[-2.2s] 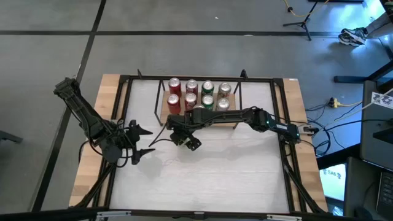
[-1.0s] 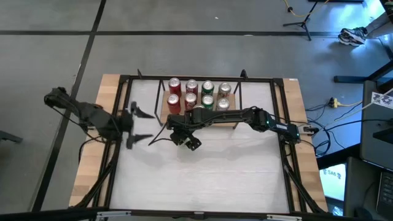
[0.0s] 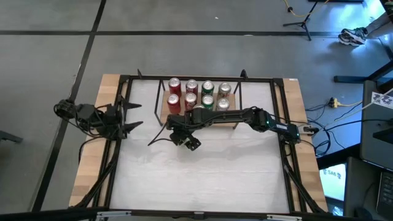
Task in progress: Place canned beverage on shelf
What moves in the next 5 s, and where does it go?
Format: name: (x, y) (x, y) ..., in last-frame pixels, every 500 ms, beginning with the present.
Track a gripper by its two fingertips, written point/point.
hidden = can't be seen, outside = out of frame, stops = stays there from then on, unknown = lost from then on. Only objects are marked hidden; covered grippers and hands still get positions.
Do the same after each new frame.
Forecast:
robot's left gripper: (143, 107)/(144, 122) (147, 108)/(149, 123) (151, 112)/(152, 127) (151, 107)/(154, 121) (154, 108)/(155, 123) (156, 112)/(157, 126) stops
robot's right gripper: (184, 143)/(175, 131) (182, 143)/(173, 130) (181, 143)/(173, 130) (181, 143)/(173, 130) (181, 143)/(173, 130) (182, 143)/(173, 130) (182, 143)/(173, 130) (182, 143)/(173, 130) (182, 143)/(173, 130) (180, 141)/(175, 131) (178, 138)/(177, 126)

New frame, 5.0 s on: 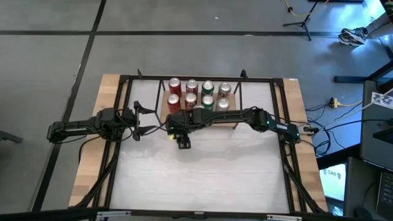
robot's right gripper: (178, 138)/(177, 126) (176, 138)/(179, 126) (176, 139)/(179, 127) (176, 140)/(178, 128) (176, 142)/(179, 127) (175, 142)/(179, 126) (175, 140)/(178, 124) (180, 139)/(178, 122) (183, 144)/(175, 129) stops

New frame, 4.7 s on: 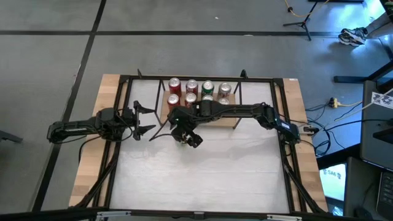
robot's right gripper: (182, 143)/(171, 130) (183, 144)/(172, 131) (186, 145)/(176, 133) (185, 145)/(175, 133) (185, 144)/(177, 134) (181, 141)/(179, 129) (176, 140)/(178, 128) (176, 144)/(177, 131) stops

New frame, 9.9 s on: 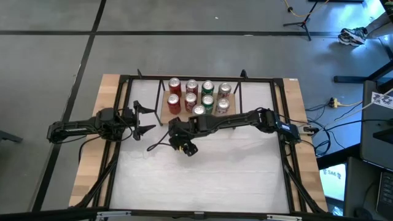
light green beverage can: (181, 143) (181, 142) (181, 142) (181, 142) (181, 142) (181, 142) (181, 139) (181, 133) (181, 124) (182, 115) (182, 115)
robot's right gripper: (179, 147)/(171, 133) (179, 147)/(171, 133) (179, 148)/(172, 135) (178, 148)/(171, 134) (179, 147)/(172, 133) (178, 146)/(173, 134) (178, 146)/(174, 134) (179, 139)/(174, 127) (181, 122)/(178, 110) (182, 117)/(181, 104) (182, 117)/(180, 105)

